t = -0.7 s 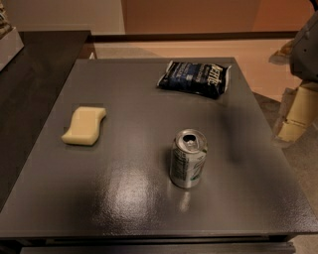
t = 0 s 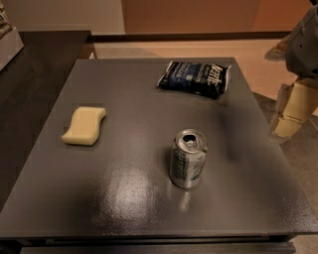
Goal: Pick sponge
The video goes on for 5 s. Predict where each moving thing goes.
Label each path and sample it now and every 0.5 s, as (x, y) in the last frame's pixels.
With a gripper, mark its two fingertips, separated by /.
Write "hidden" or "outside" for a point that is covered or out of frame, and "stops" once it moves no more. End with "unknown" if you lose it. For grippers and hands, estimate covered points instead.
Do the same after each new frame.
robot gripper: (277, 140)/(266, 57) (248, 124)/(239, 43) (220, 108)/(211, 30) (195, 100)/(183, 26) (178, 108)/(155, 41) (161, 116)/(128, 56) (148, 119)/(104, 68) (136, 121)/(83, 78) (124, 123)/(63, 88) (120, 125)/(58, 97) (115, 126)/(63, 104)

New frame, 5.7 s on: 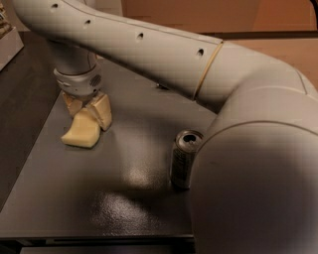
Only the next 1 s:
yellow sponge: (84, 128) (82, 126) (77, 113)
robot gripper: (105, 129)/(74, 116) (100, 123)/(79, 114) (96, 110)/(79, 101)

